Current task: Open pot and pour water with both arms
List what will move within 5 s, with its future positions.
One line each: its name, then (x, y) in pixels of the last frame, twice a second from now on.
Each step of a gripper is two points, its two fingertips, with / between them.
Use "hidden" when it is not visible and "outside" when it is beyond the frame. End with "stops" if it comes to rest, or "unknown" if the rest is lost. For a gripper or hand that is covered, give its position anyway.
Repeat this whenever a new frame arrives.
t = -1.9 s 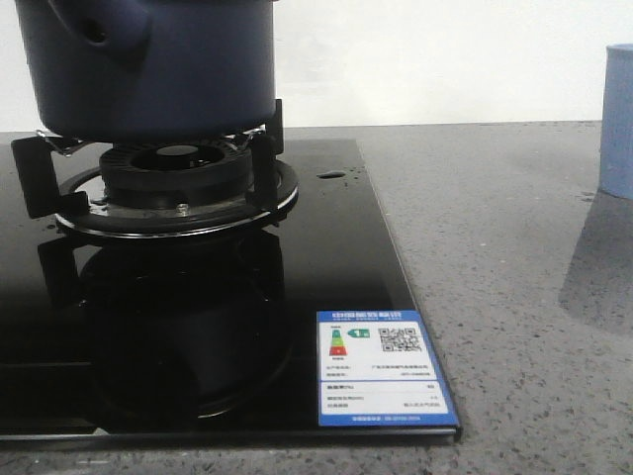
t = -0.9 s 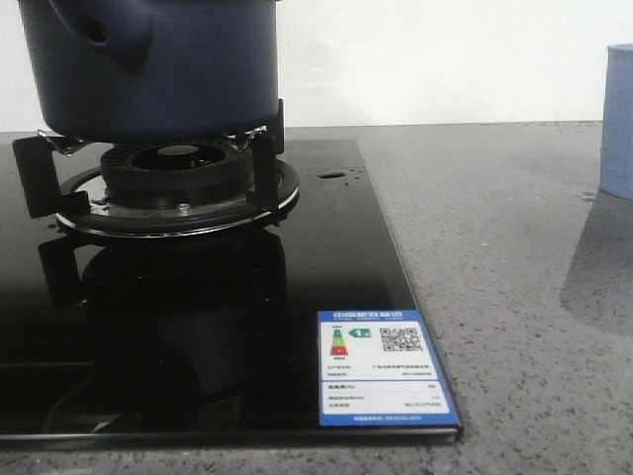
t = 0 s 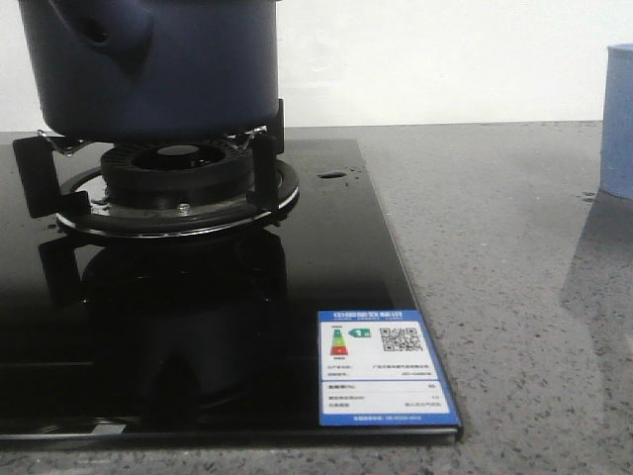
light blue ribbed cup: (621, 123) (621, 123) (621, 123) (621, 123) (621, 123) (620, 123) (615, 123) (578, 58) (472, 12) (367, 2) hidden
right gripper: outside outside outside (606, 134)/(631, 117) (603, 129)/(631, 114) (598, 123)/(631, 110) (586, 124)/(631, 110) (532, 49)/(605, 42) outside outside outside

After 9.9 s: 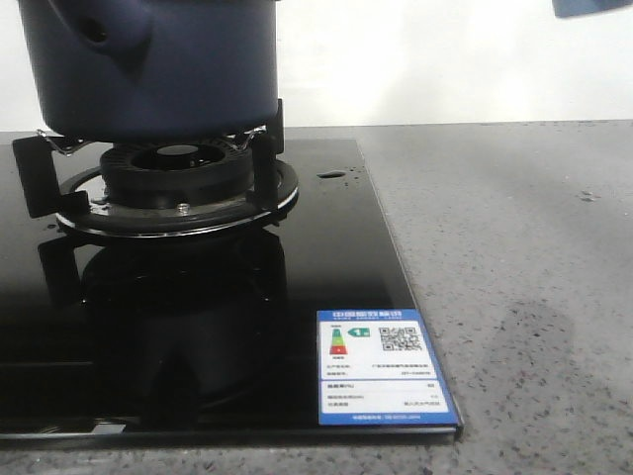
light blue ribbed cup: (590, 5) (614, 45) (605, 75) (596, 106) (593, 118) stops
right gripper: outside (596, 21)/(631, 20) (580, 62)/(631, 57) (564, 103)/(630, 94) (572, 133)/(630, 119) (596, 154)/(631, 137) outside outside outside outside outside

